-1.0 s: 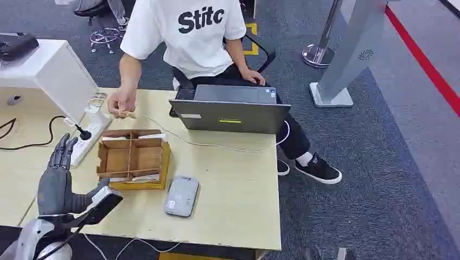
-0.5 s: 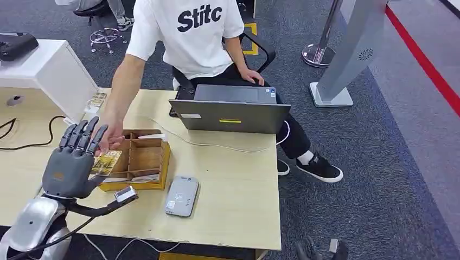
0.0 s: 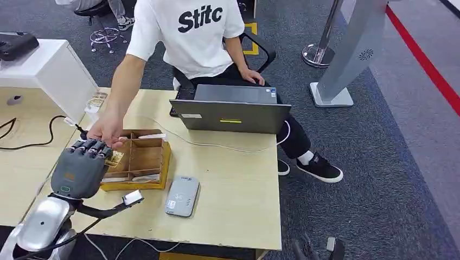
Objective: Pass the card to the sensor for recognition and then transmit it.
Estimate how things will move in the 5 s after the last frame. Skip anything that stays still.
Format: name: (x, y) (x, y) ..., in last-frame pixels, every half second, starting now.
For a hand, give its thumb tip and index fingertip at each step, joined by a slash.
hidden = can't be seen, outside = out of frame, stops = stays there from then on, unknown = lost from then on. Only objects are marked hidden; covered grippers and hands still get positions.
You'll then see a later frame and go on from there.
gold patterned card: (111, 159) (159, 176) (170, 192) (173, 201) (163, 187) (144, 162) (137, 147) (141, 133) (158, 111) (162, 123) (162, 123)
left robot hand: (107, 162)/(110, 149) (156, 180)/(161, 171) (172, 195)/(178, 187) (174, 202)/(180, 193) (162, 189)/(165, 179) (142, 166)/(141, 155) (136, 156)/(133, 142) (139, 160)/(140, 137) (147, 177)/(152, 136) (146, 182)/(153, 143) (139, 186)/(148, 147)
human hand on the left: (109, 147)/(99, 149) (136, 130)/(129, 143) (142, 119)/(132, 130) (147, 108)/(139, 114) (145, 111)/(138, 117) (137, 122)/(125, 131) (134, 130)/(122, 138) (139, 131)/(132, 135) (159, 114)/(160, 119) (167, 119)/(163, 127) (171, 99)/(163, 117)
human hand on the right: (254, 83)/(262, 84) (254, 83)/(262, 84) (254, 82)/(261, 84) (241, 84)/(250, 85) (233, 85)/(242, 85) stops

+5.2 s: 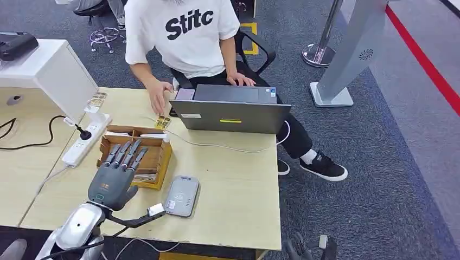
gold patterned card: (142, 177) (142, 177) (142, 177) (142, 177) (142, 177) (142, 177) (140, 177) (137, 173) (124, 153) (133, 135) (141, 118)
left robot hand: (137, 187)/(146, 149) (137, 189)/(147, 151) (137, 192)/(148, 154) (138, 195)/(150, 157) (136, 193)/(146, 160) (132, 186)/(136, 175) (131, 183)/(133, 173) (127, 177)/(128, 168) (115, 159)/(114, 152) (80, 173)/(66, 175) (46, 188)/(19, 199)
right robot hand: (298, 233)/(286, 241) (298, 233)/(286, 241) (297, 232)/(286, 241) (296, 232)/(286, 241) (296, 232)/(285, 241) (296, 232)/(285, 241) (296, 233)/(285, 241) (296, 234)/(285, 241) (295, 234)/(285, 242) (299, 238)/(289, 247) (302, 243)/(293, 252)
human hand on the left: (173, 91)/(163, 113) (180, 94)/(170, 106) (176, 96)/(167, 109) (173, 98)/(165, 112) (172, 98)/(166, 106) (172, 97)/(167, 104) (142, 125)/(132, 138) (119, 148)/(106, 163) (124, 146)/(113, 151) (132, 130)/(122, 135) (140, 113)/(131, 119)

